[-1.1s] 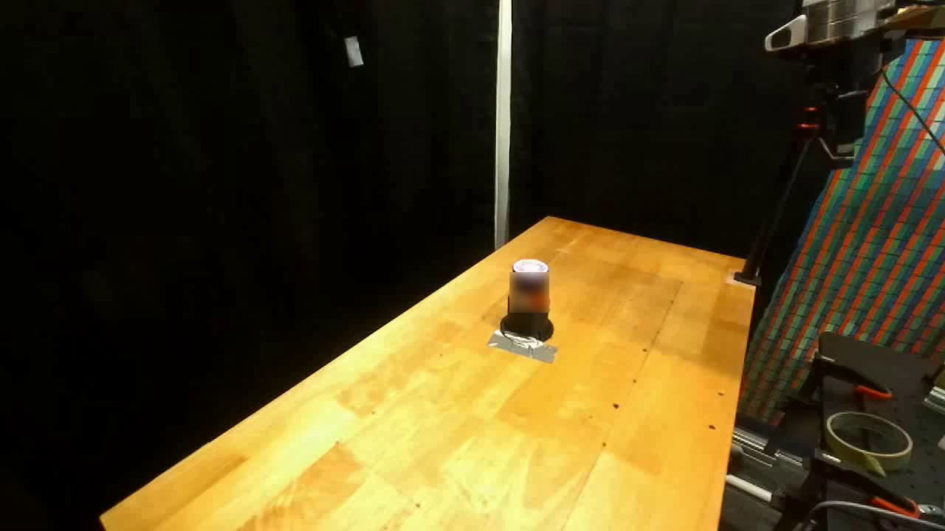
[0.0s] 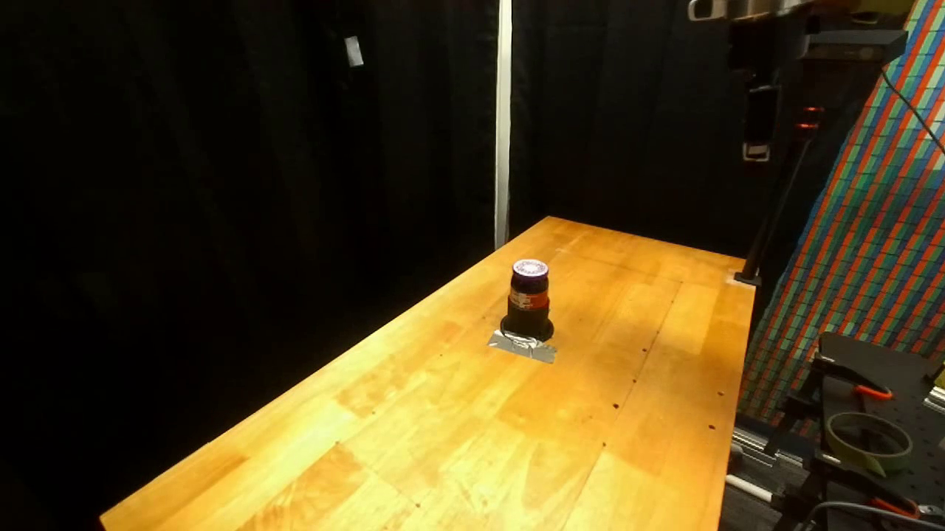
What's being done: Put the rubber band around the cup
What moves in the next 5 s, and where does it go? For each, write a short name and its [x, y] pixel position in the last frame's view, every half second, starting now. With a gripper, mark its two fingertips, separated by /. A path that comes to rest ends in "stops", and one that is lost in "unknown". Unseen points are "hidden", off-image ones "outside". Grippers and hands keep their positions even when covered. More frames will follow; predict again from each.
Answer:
thin rubber band: [758, 149] [613, 194] [539, 233] [520, 259] [517, 270] [529, 274] [541, 276] stops
gripper: [751, 141]/[751, 168] [607, 190]/[591, 215] [546, 227]/[524, 248] [532, 254]/[509, 274] [529, 263]/[504, 282] [543, 273]/[519, 293] [569, 279]/[548, 296] [572, 296]/[562, 306] [566, 292]/[566, 292] [571, 280]/[571, 280] [572, 275]/[572, 275]

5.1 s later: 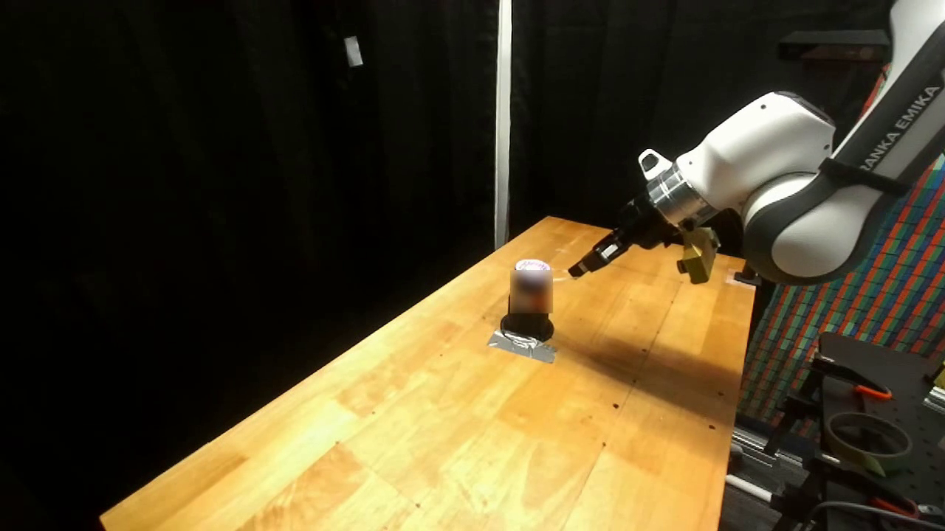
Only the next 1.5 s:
gripper: [572, 275]/[571, 275] [565, 274]/[565, 274] [569, 274]/[569, 274] [580, 291]/[576, 295]

